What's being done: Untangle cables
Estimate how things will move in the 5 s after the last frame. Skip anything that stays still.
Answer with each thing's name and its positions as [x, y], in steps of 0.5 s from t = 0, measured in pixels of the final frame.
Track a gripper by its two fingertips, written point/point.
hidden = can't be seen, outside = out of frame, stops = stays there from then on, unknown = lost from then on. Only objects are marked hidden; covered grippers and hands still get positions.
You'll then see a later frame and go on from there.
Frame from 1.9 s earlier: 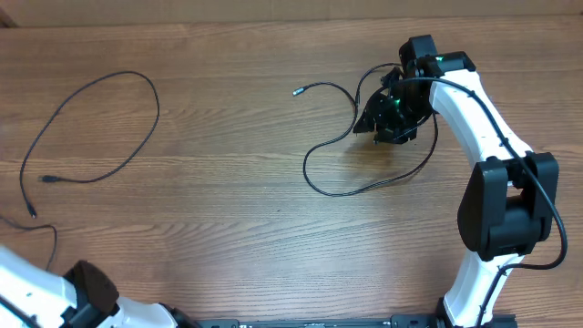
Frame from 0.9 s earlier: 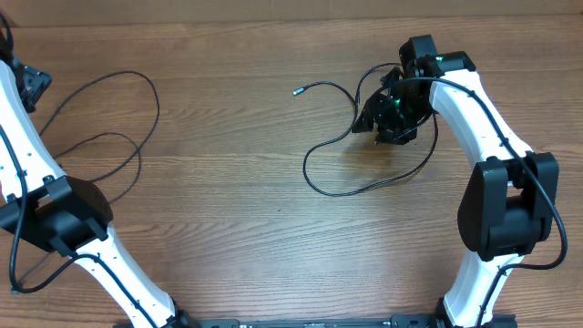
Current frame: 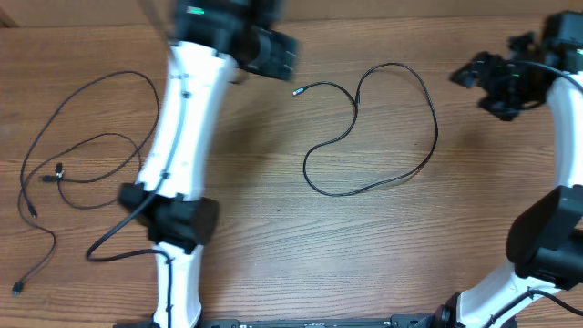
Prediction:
black cable with silver plug: [369, 131] [369, 131] [368, 130] [361, 126] [331, 109] [179, 83] [56, 110] [59, 118] [87, 122] stops
robot's left gripper: [260, 61]/[297, 69] [375, 131]/[394, 153] [399, 155]/[415, 176] [406, 183]/[407, 184] [367, 79]/[367, 79] outside outside outside outside/[20, 19] [93, 63]/[147, 50] [113, 116]/[180, 111]
robot's right gripper: [457, 80]/[481, 102] [490, 89]/[514, 115] [488, 90]/[514, 118] [487, 89]/[515, 120] [487, 89]/[515, 120] [469, 87]/[499, 115] [462, 87]/[492, 115] [462, 88]/[492, 116] [440, 92]/[470, 112] [398, 92]/[441, 97] [404, 115]/[454, 114]

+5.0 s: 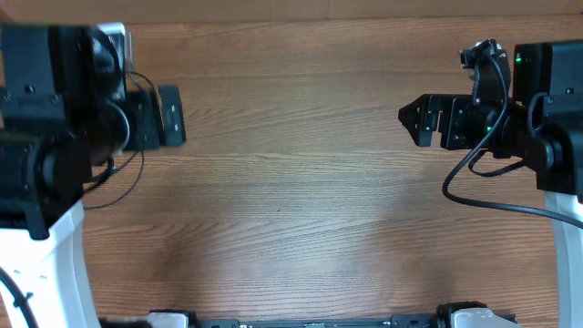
robot's left gripper: [113, 116]/[180, 111] [125, 158]/[187, 156] [166, 190]/[215, 184] [175, 193]/[221, 185] [185, 205]/[228, 197] [190, 219]/[231, 210] stops
robot's right gripper: [404, 115]/[454, 114] [409, 100]/[461, 99] [405, 81]/[460, 83] [405, 74]/[461, 77] [406, 68]/[461, 70] [406, 67]/[461, 70] [394, 79]/[446, 80] [420, 16]/[479, 20] [435, 111]/[488, 110] [425, 167]/[473, 165] [414, 183]/[460, 180]

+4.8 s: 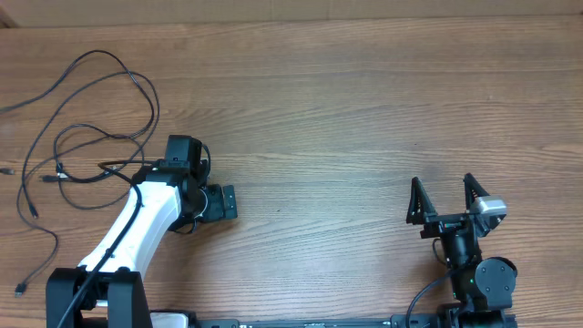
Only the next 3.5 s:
robot's left gripper: [191, 220]/[232, 212] [191, 220]/[232, 212] [190, 220]/[231, 212] [178, 158]/[222, 152] [159, 175]/[208, 175] [157, 193]/[206, 193] stops

